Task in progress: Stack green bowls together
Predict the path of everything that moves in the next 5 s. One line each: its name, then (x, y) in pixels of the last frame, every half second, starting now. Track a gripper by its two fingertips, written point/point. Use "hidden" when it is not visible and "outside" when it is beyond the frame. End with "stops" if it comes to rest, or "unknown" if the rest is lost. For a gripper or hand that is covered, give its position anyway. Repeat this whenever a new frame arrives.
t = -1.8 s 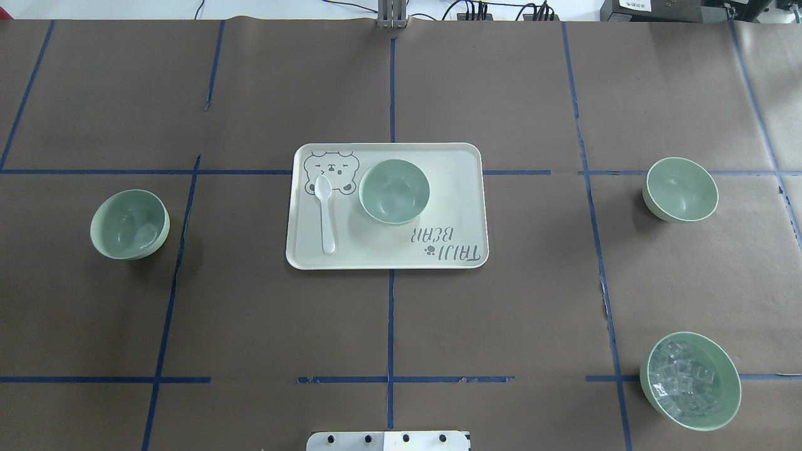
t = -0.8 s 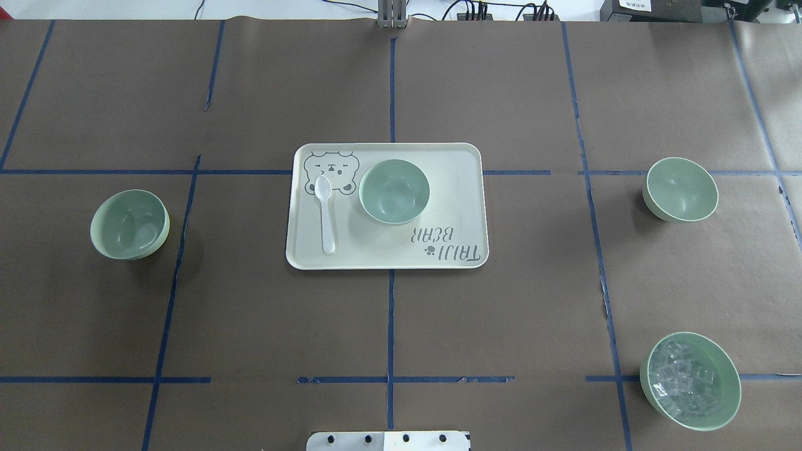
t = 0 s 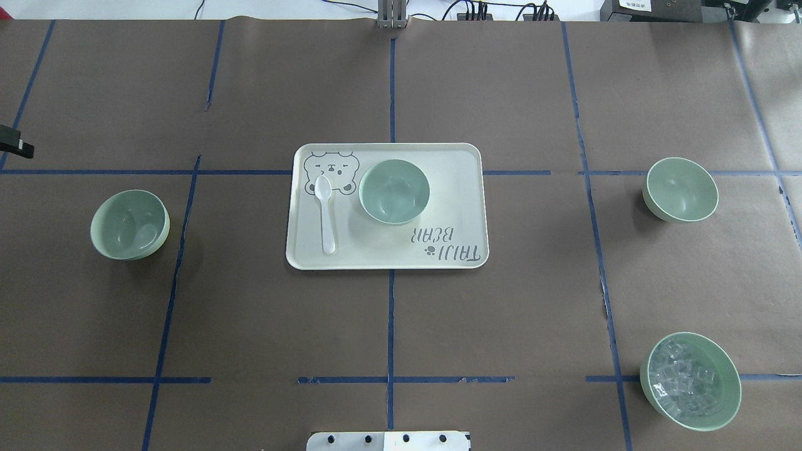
empty green bowl: (130, 224) (130, 224) (130, 224) (130, 224) (134, 227) (154, 183) (178, 136) (237, 111) (284, 126) (322, 148) (357, 167)
robot's left gripper: outside/(31, 153) (57, 192)/(103, 186) (85, 224)/(129, 218) (89, 238)/(122, 234) (107, 236)/(112, 236) (105, 222)/(108, 222) (146, 156)/(149, 155) (209, 136)/(212, 134) (259, 154)/(262, 152) (301, 179)/(304, 177) (328, 193)/(331, 191)
robot's right gripper: outside outside outside outside outside outside (769, 147)/outside (723, 170)/(765, 172) (697, 197)/(737, 197) (695, 205)/(720, 205) (700, 197)/(703, 197)

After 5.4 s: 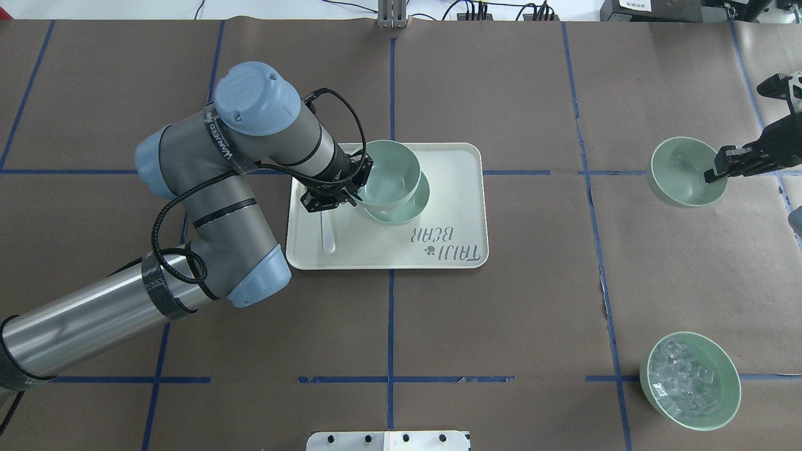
empty green bowl: (688, 172) (689, 166) (685, 158) (645, 132) (578, 129) (481, 149) (428, 160) (407, 164) (388, 169) (391, 178) (392, 184)
robot's left gripper: (354, 201)/(356, 199) (360, 197)/(363, 195) (351, 191)/(373, 174) (309, 182)/(351, 156) (229, 145)/(281, 132) (150, 113)/(207, 109) (83, 95)/(143, 98) (4, 90)/(65, 99) outside/(27, 98) outside/(23, 97) outside/(12, 104)
robot's right gripper: (706, 178)/(708, 178) (709, 170)/(711, 170) (707, 166)/(709, 166) (680, 141)/(682, 142) (598, 131)/(601, 132) (500, 158)/(502, 159) (451, 173)/(454, 173) (433, 173)/(435, 173) (421, 177)/(424, 177) (411, 177)/(441, 182) (441, 144)/(489, 152)

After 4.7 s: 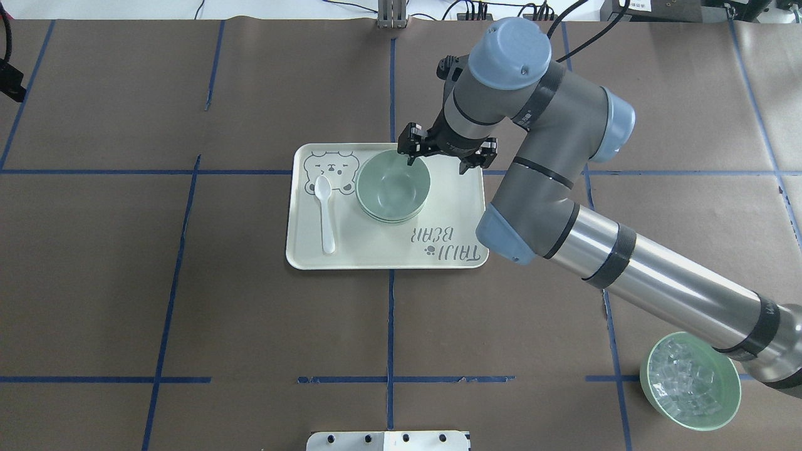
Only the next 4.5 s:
robot's left gripper: outside/(20, 97) outside outside outside stops
robot's right gripper: (413, 161)/(459, 169) (494, 143)/(543, 143) (650, 150)/(696, 141) (794, 175)/outside outside outside stops

